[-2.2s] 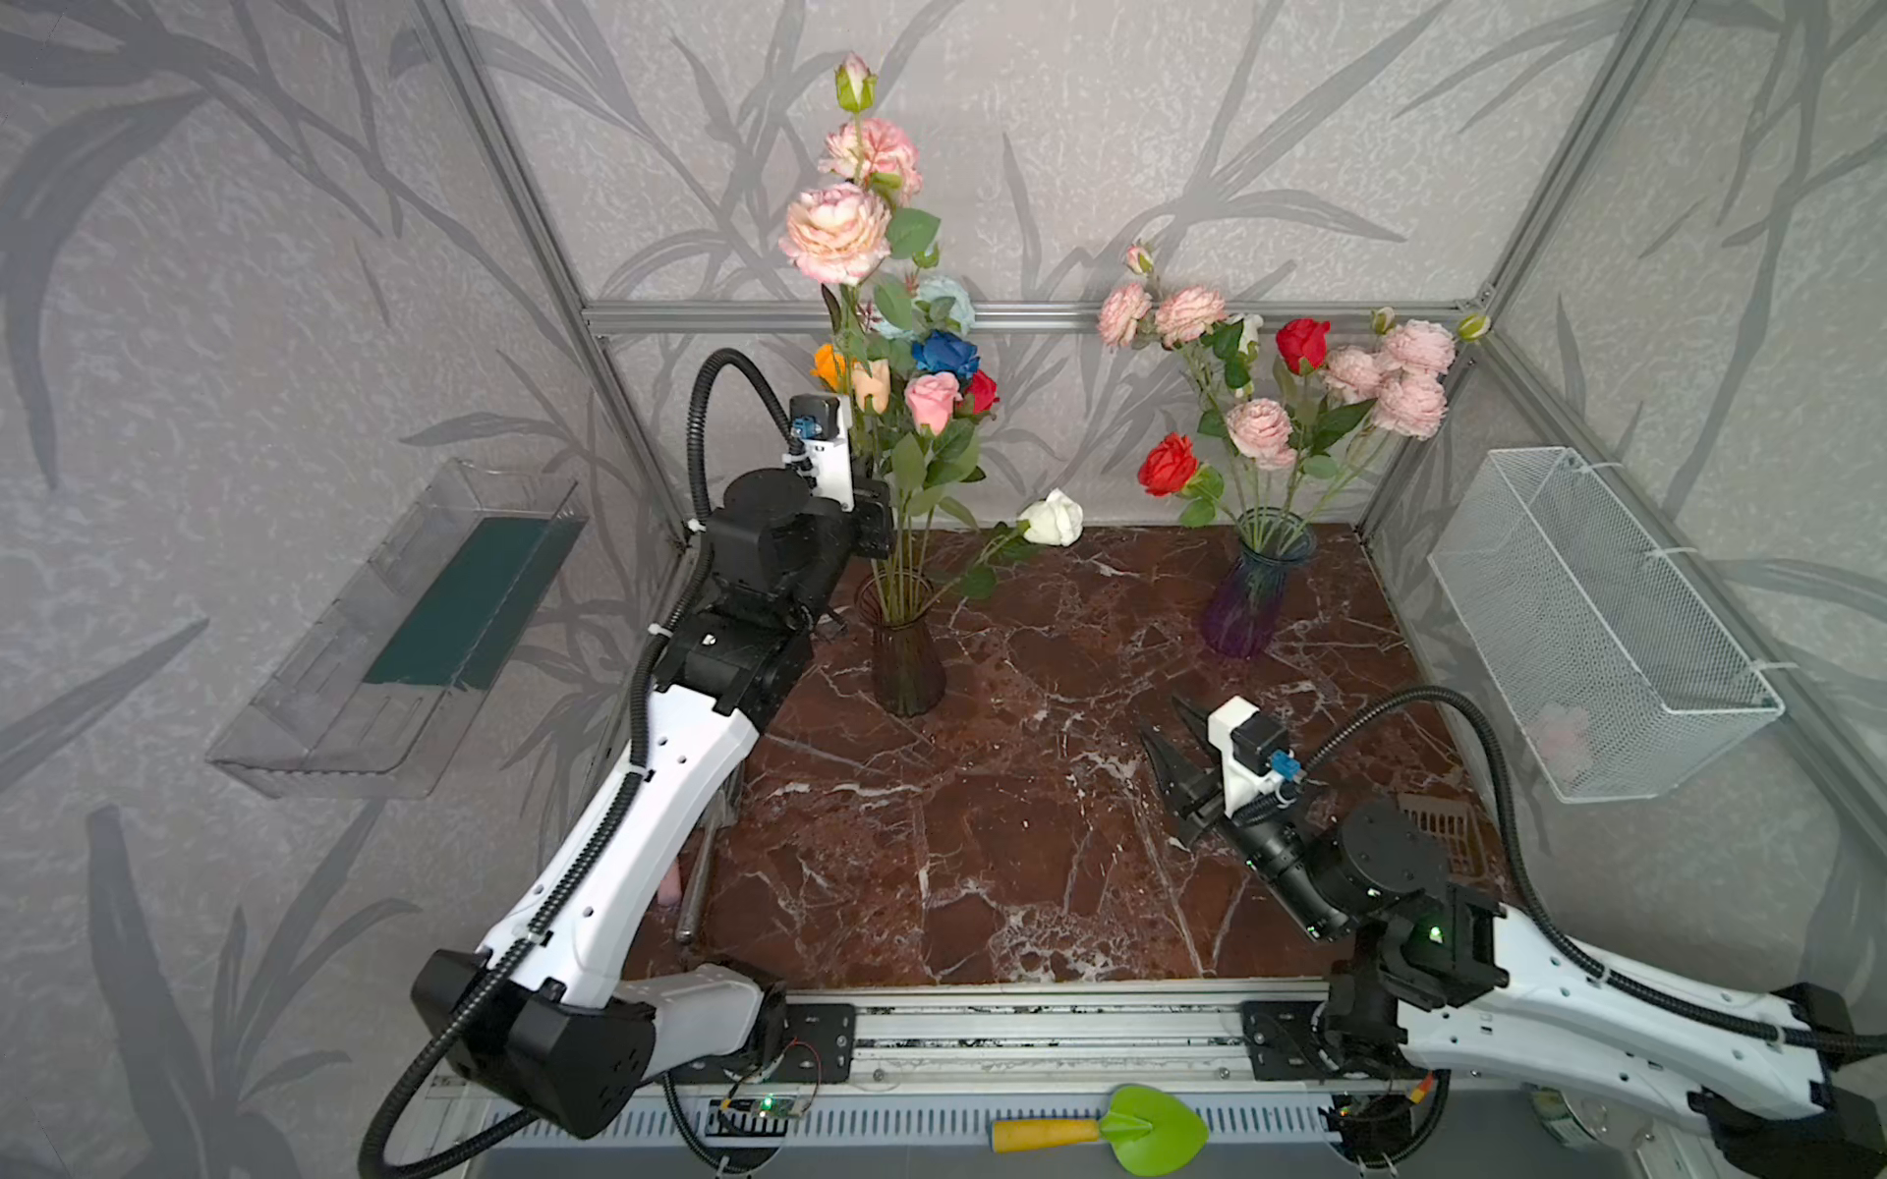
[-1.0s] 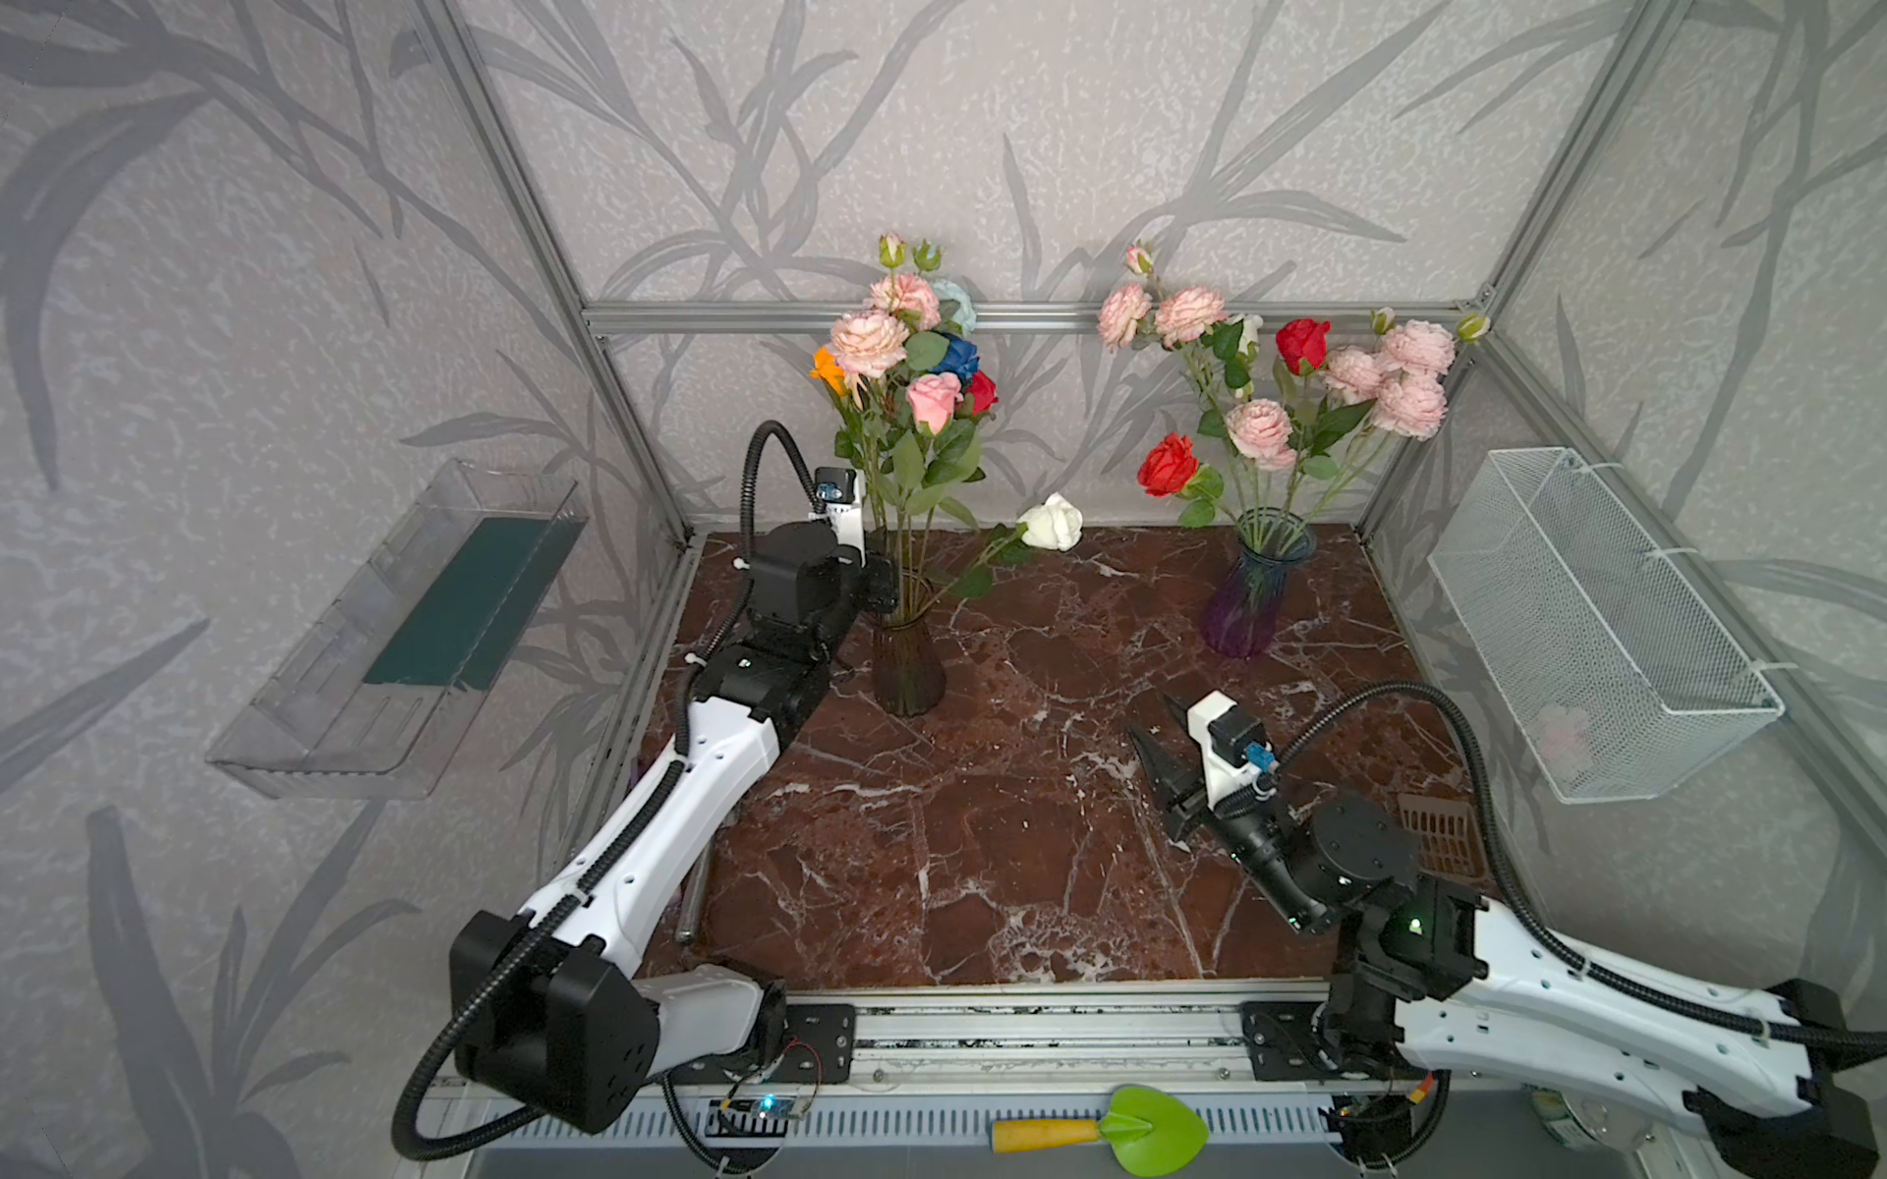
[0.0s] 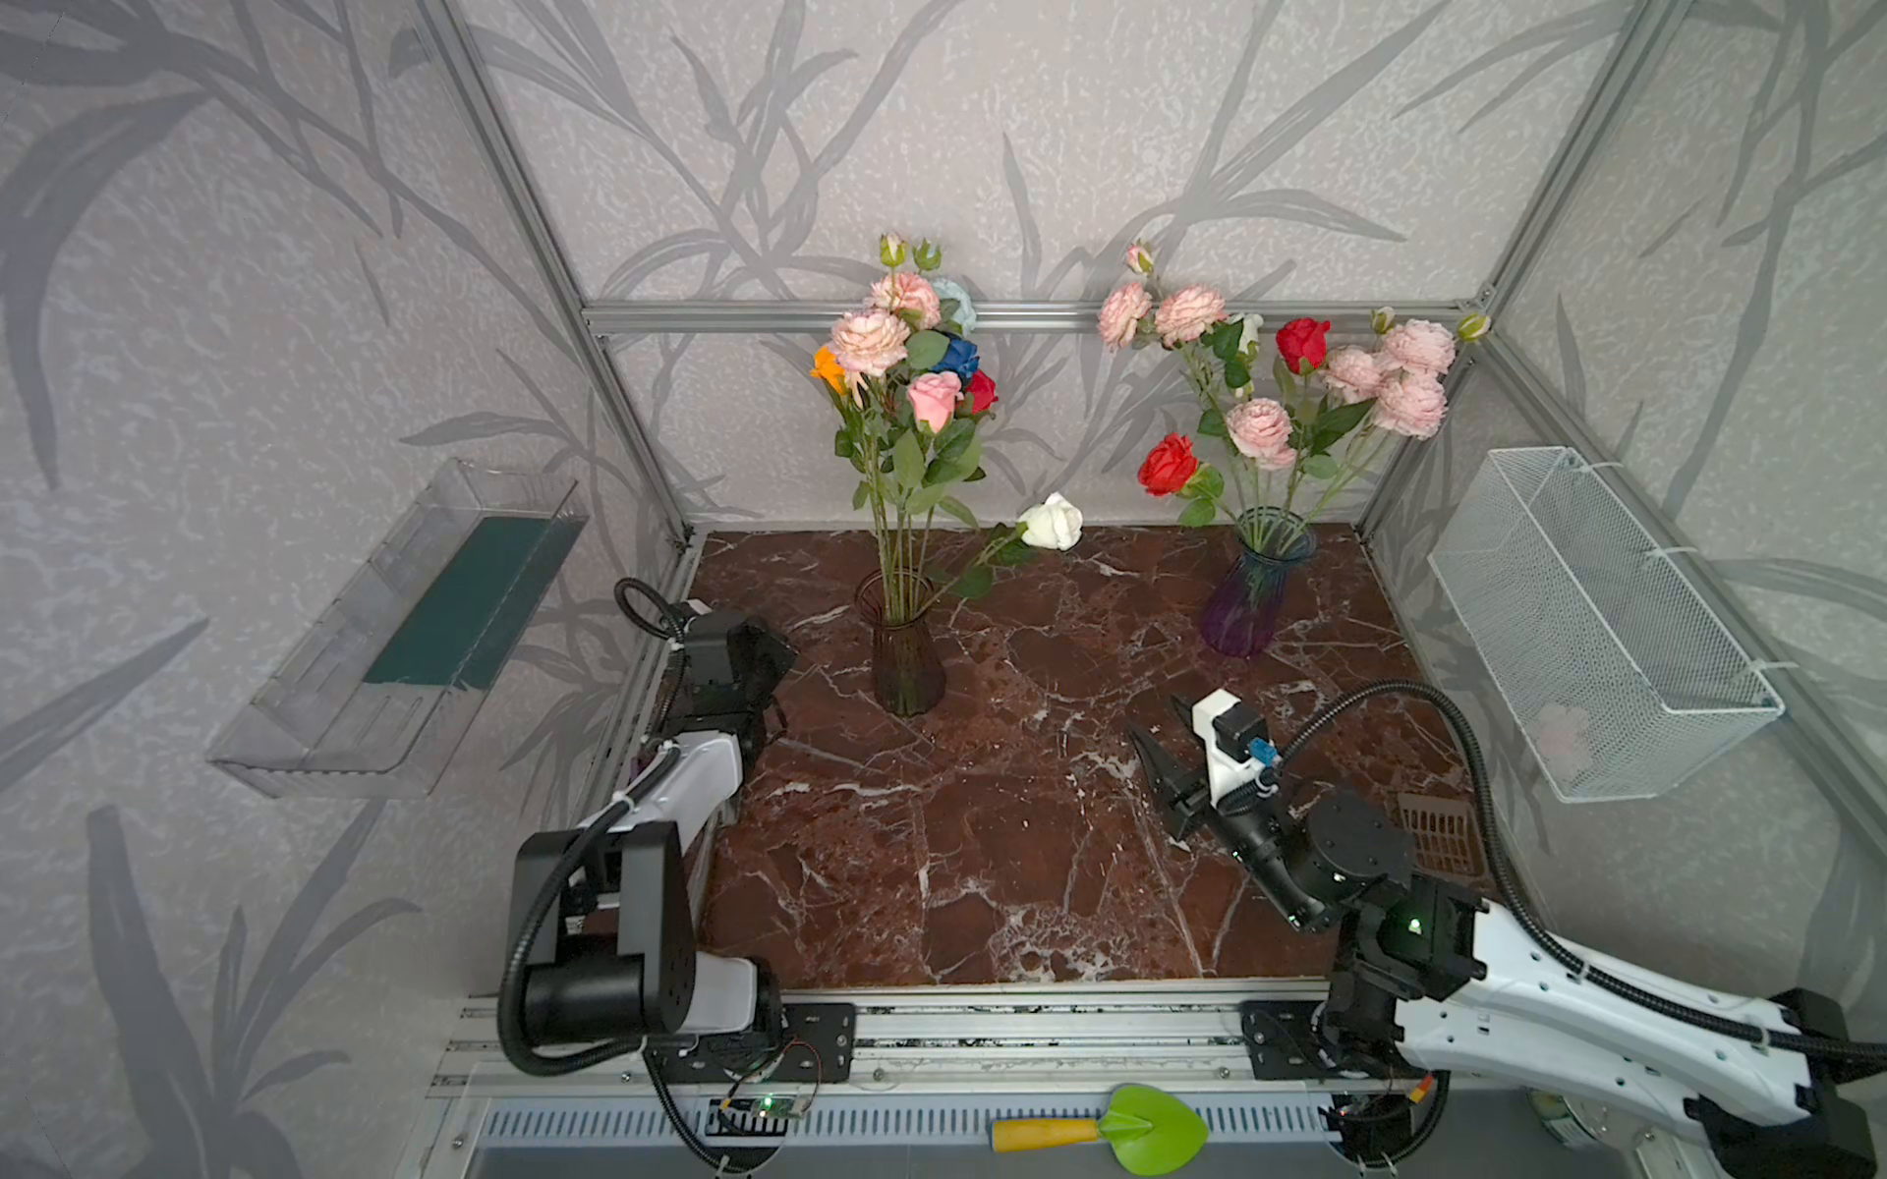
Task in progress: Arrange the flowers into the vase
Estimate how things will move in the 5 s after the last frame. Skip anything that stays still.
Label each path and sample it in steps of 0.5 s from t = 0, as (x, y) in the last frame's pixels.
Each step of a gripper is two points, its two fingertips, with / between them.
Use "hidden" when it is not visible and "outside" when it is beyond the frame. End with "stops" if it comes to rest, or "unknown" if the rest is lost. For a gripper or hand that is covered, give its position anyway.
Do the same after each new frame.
pink peony stem with buds: (893, 377) (893, 377) (893, 377) (887, 377) (879, 379) (864, 390) (852, 399) (851, 404) (865, 407) (885, 409) (893, 410)
brown glass vase: (905, 648) (905, 648) (905, 648) (911, 648) (920, 648) (935, 645) (948, 642) (955, 640) (967, 641) (984, 643) (991, 643)
left gripper: (766, 619)/(793, 651) (806, 648)/(824, 669) (843, 671)/(855, 682) (864, 660)/(874, 672) (882, 651)/(890, 663) (898, 648)/(905, 660) (912, 644)/(917, 656) (916, 639)/(922, 651) (930, 636)/(936, 647) (948, 634)/(954, 646) (948, 637)/(956, 651)
right gripper: (1135, 728)/(1174, 699) (1145, 730)/(1187, 700) (1154, 730)/(1199, 700) (1163, 727)/(1207, 697) (1171, 725)/(1215, 696) stops

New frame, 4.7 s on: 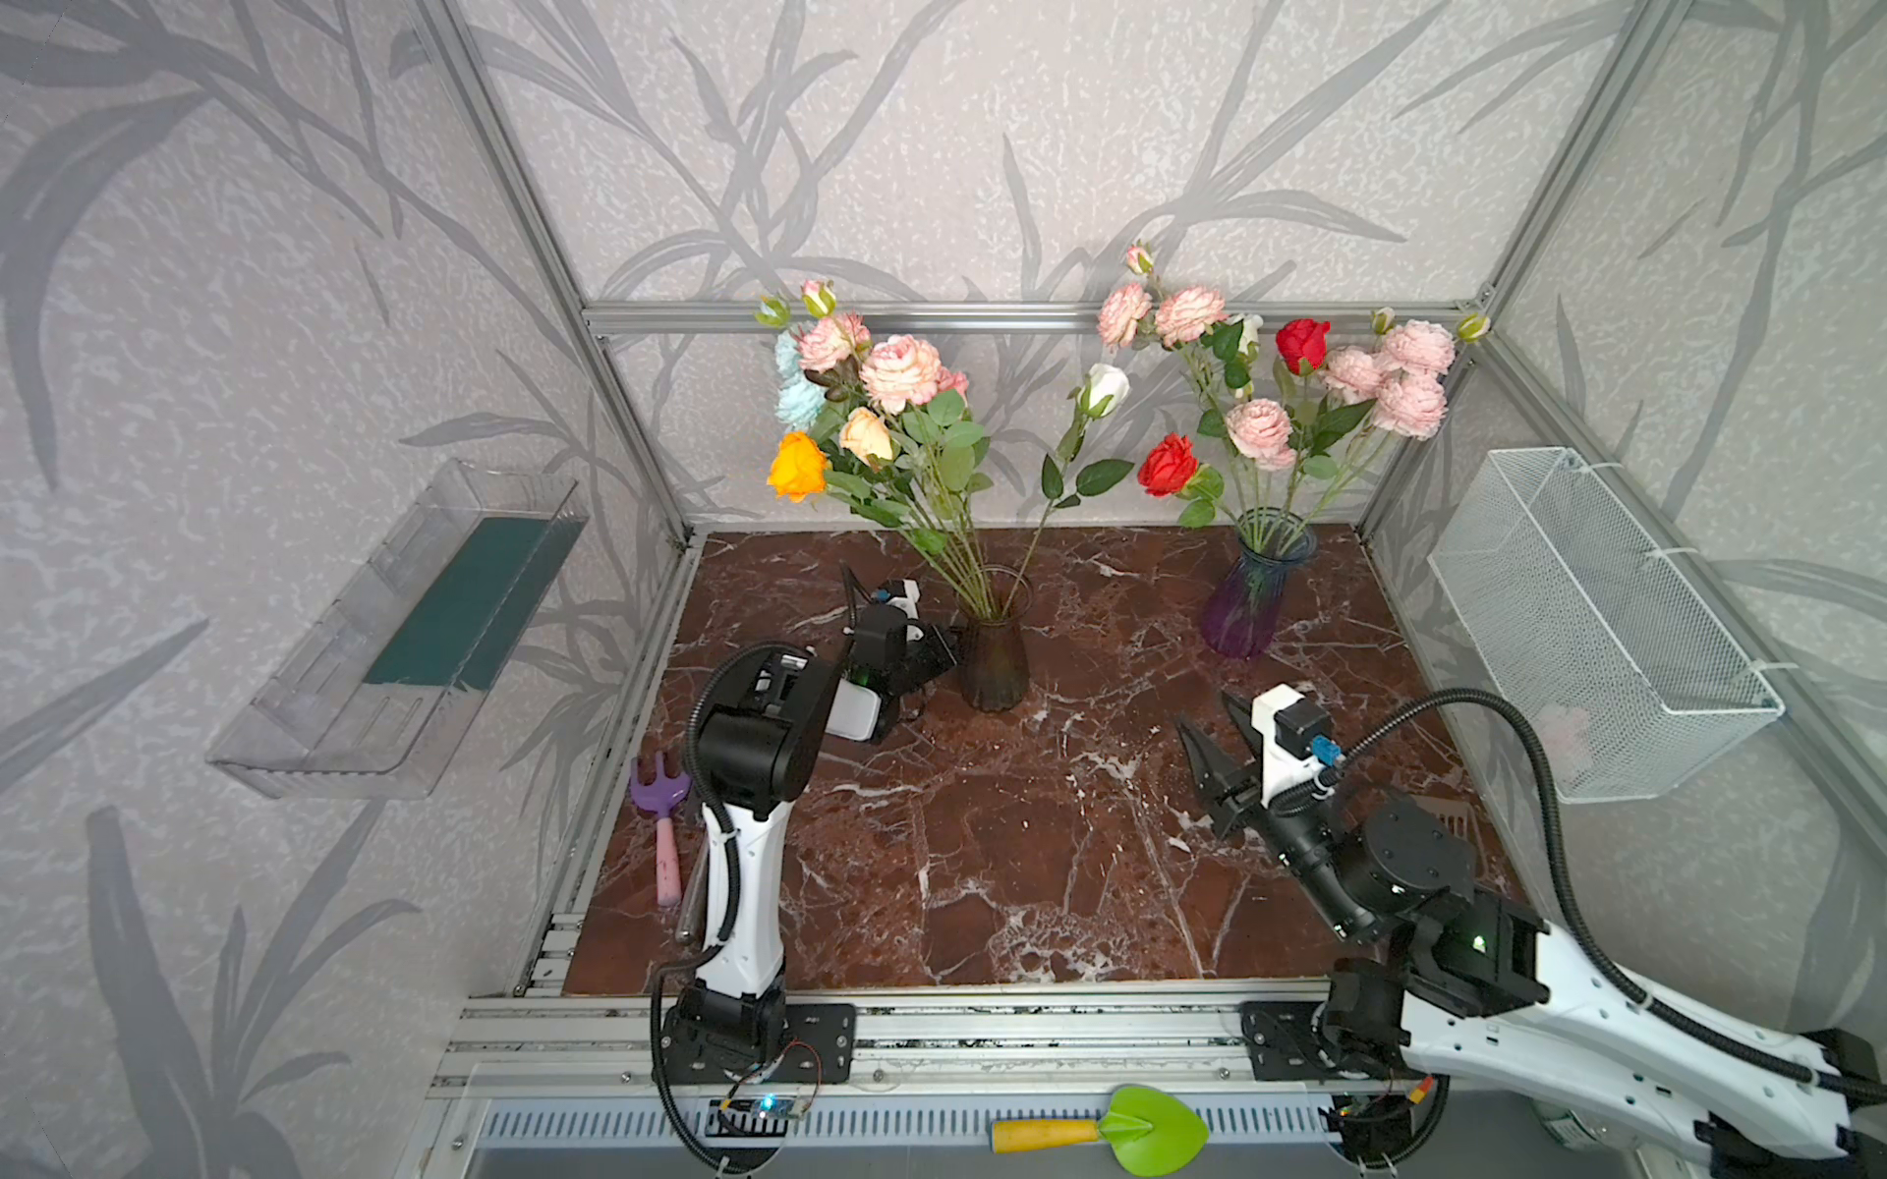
left gripper: (955, 634)/(961, 646) (943, 640)/(952, 654) (860, 635)/(871, 659) (845, 657)/(859, 674) (843, 682)/(862, 687) (833, 712)/(861, 715) (810, 707)/(840, 713) (802, 688)/(832, 689) stops
right gripper: (1179, 722)/(1221, 693) (1179, 722)/(1224, 693) (1135, 720)/(1170, 705) (1131, 725)/(1160, 715) (1132, 727)/(1157, 716) (1129, 708)/(1151, 694) (1153, 730)/(1173, 718) (1197, 721)/(1223, 711) (1211, 703)/(1239, 698) stops

